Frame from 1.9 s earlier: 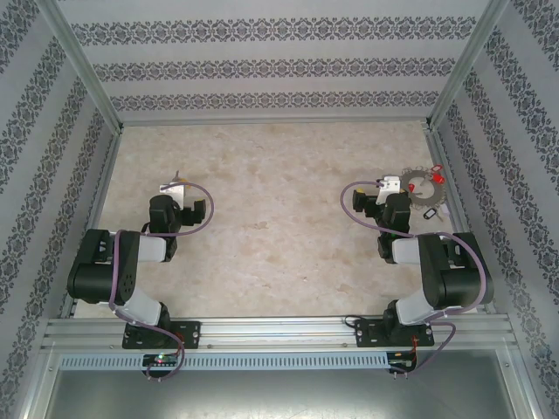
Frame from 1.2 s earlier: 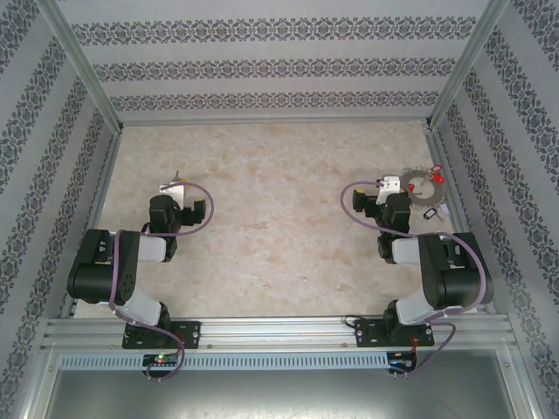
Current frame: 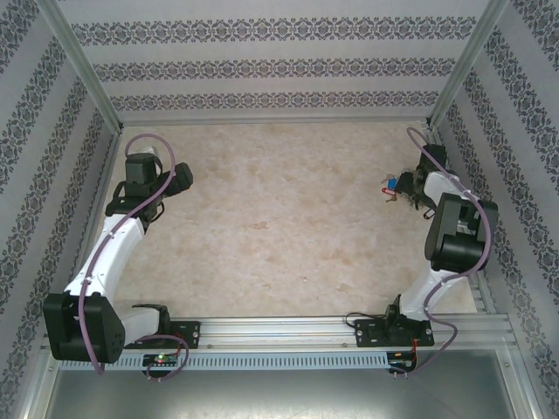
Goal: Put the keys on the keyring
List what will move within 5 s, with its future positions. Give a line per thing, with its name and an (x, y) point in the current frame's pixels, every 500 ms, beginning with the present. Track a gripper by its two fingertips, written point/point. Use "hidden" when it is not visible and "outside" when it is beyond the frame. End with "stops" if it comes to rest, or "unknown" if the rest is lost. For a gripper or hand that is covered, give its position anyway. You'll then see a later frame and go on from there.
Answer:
metal keyring disc with tagged keys: (422, 188) (420, 187) (403, 199) (390, 204) (389, 205) (390, 205) (390, 205) (376, 206) (349, 211) (329, 215) (321, 217)
robot's left gripper: (154, 182)/(183, 171) (154, 186)/(184, 175) (154, 188)/(183, 176) (155, 189)/(184, 177) (159, 190)/(188, 178) (164, 194)/(192, 182) (164, 193)/(192, 182) (179, 187)/(206, 179) (246, 190)/(265, 206) (283, 213)/(297, 234) (300, 209)/(308, 222)
robot's right gripper: (404, 189)/(427, 199) (389, 194)/(415, 202) (361, 205)/(387, 209) (332, 206)/(356, 204) (370, 207)/(382, 197) (366, 210)/(373, 202) (369, 206)/(370, 203) (362, 199)/(362, 198) (323, 205)/(323, 204) (307, 201)/(308, 200) (305, 207)/(305, 206)

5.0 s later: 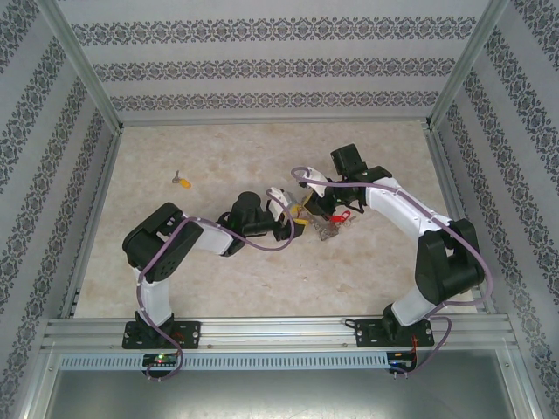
metal keyring disc with tagged keys: (321, 217) (318, 218) (314, 218) (313, 218) (311, 218) (309, 217) (311, 214) (314, 213) (314, 214) (317, 216) (321, 218)
robot's left gripper: (300, 209)/(308, 222) (291, 219)/(299, 234) (298, 213)/(306, 227) (297, 211)/(302, 221) (301, 205)/(303, 209) (300, 209)/(301, 211) (298, 217)/(301, 223) (299, 210)/(303, 219) (300, 205)/(306, 216) stops

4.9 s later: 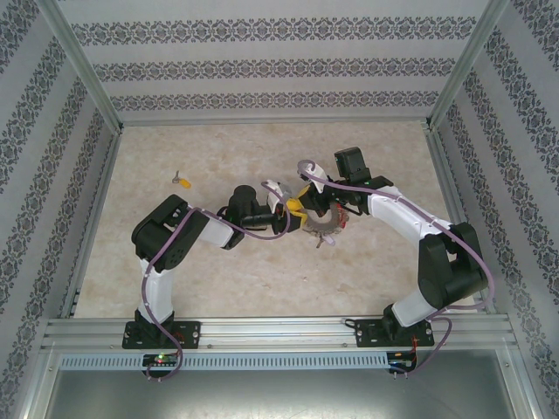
metal keyring disc with tagged keys: (321, 218) (319, 219) (317, 220) (317, 220) (312, 221) (300, 224) (297, 225) (300, 227) stops
robot's left gripper: (301, 207)/(306, 216) (287, 209)/(293, 216) (260, 206)/(271, 210) (252, 223)/(263, 226) (255, 223)/(262, 226) (259, 231)/(264, 234) (266, 227)/(270, 230) (267, 223)/(271, 226) (268, 221)/(272, 224) (273, 218)/(277, 221) (276, 215)/(280, 217)
robot's right gripper: (297, 199)/(297, 199) (308, 208)/(315, 201) (306, 220)/(312, 219) (303, 224)/(317, 219) (288, 222)/(298, 221) (281, 226)/(289, 228) (278, 220)/(284, 223) (277, 223)/(286, 225) (286, 224)/(296, 225) (291, 231)/(302, 232) (281, 232)/(290, 234)

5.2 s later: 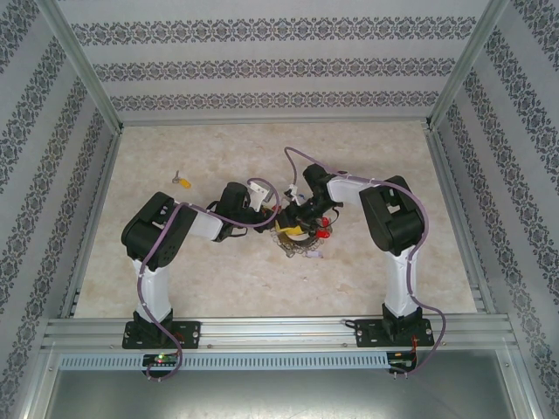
metal keyring disc with tagged keys: (297, 231) (289, 231) (287, 231) (286, 231) (286, 231) (286, 231) (284, 232) (287, 229) (292, 206) (278, 208) (265, 217)
robot's left gripper: (276, 215)/(280, 217) (276, 214)/(280, 216) (255, 205)/(260, 204) (263, 236)/(266, 234) (269, 238)/(269, 238) (270, 237)/(270, 237) (269, 234)/(269, 234) (254, 217)/(257, 214) (249, 198)/(253, 196) (244, 195)/(251, 204) (253, 186)/(262, 197)
robot's right gripper: (277, 231)/(285, 234) (271, 227)/(277, 231) (269, 226)/(274, 231) (268, 226)/(274, 231) (269, 227)/(273, 231) (268, 227)/(273, 231) (270, 231)/(271, 231) (273, 231)/(273, 231) (280, 198)/(280, 198) (279, 193)/(279, 193) (280, 192)/(280, 192)

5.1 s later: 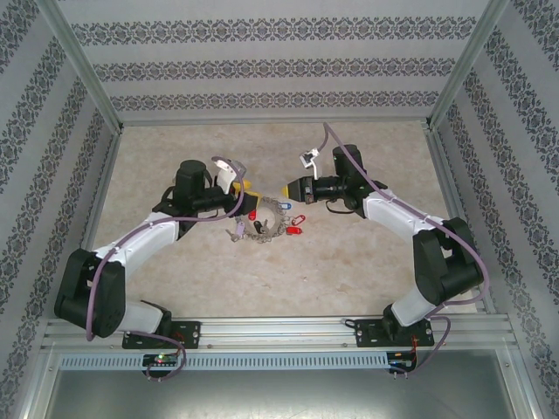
robot's left gripper: (251, 186)/(261, 197) (232, 203)/(244, 204) (196, 204)/(208, 198) (196, 211)/(208, 204) (196, 213)/(208, 206) (196, 213)/(209, 207) (197, 215)/(209, 209) stops
robot's right gripper: (283, 191)/(284, 191) (277, 226)/(286, 224) (262, 237)/(271, 233) (266, 241)/(275, 237) (265, 239)/(274, 235) (277, 236)/(285, 233) (289, 224)/(296, 222) (270, 233)/(279, 229) (273, 232)/(279, 229) (271, 234)/(278, 230) (275, 233)/(282, 229)

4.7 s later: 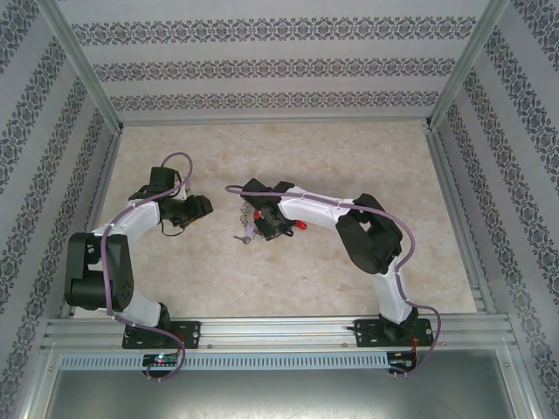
metal keyring disc with tagged keys: (266, 216) (266, 216) (266, 216) (266, 216) (266, 217) (266, 217) (267, 215) (269, 213) (268, 209) (264, 204) (264, 206)
robot's left gripper: (199, 217)/(211, 211) (199, 218)/(211, 211) (199, 218)/(211, 212) (200, 219)/(211, 213) (200, 219)/(211, 213) (200, 219)/(211, 213) (200, 219)/(212, 213) (218, 202)/(227, 201) (258, 189)/(262, 197) (278, 202)/(278, 211) (279, 204)/(279, 212)
robot's right gripper: (271, 234)/(279, 230) (279, 232)/(286, 229) (280, 231)/(285, 228) (279, 232)/(284, 229) (280, 232)/(283, 230) (278, 235)/(282, 233) (278, 231)/(278, 231) (281, 221)/(281, 221) (284, 214)/(284, 213) (281, 203)/(281, 203) (281, 205)/(282, 204)

